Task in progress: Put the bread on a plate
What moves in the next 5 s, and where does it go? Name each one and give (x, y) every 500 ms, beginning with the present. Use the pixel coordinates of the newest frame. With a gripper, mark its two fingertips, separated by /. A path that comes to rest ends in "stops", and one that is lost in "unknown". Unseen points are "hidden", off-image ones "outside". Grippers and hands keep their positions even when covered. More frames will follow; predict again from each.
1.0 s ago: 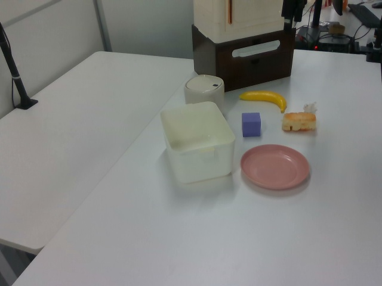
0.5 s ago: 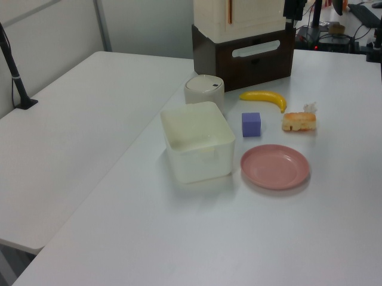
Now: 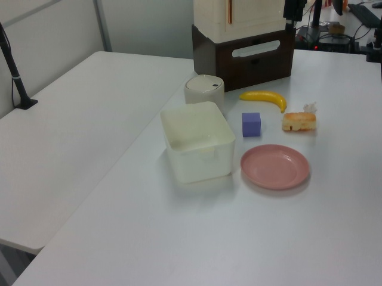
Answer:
gripper: (298, 21)/(289, 31) (298, 21)/(289, 31) (297, 23)/(289, 32) (297, 22)/(290, 32) (300, 28)/(294, 41) (309, 42)/(309, 55) (314, 62)/(318, 76) (308, 87)/(314, 102) (306, 101)/(311, 117) (306, 111)/(312, 125) (309, 117)/(311, 123)

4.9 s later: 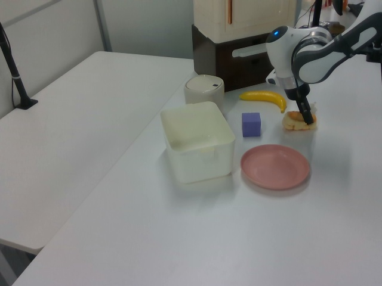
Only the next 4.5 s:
golden bread roll: (300, 120) (295, 116) (282, 111) (278, 135) (277, 154) stops
gripper: (308, 116)/(311, 124) (305, 114)/(306, 116) (292, 108)/(293, 110) (288, 134)/(289, 136) (286, 144)/(289, 150) (279, 127)/(285, 146) (287, 54)/(281, 69) (303, 22)/(291, 27) (309, 7)/(297, 11) (309, 9)/(296, 14)

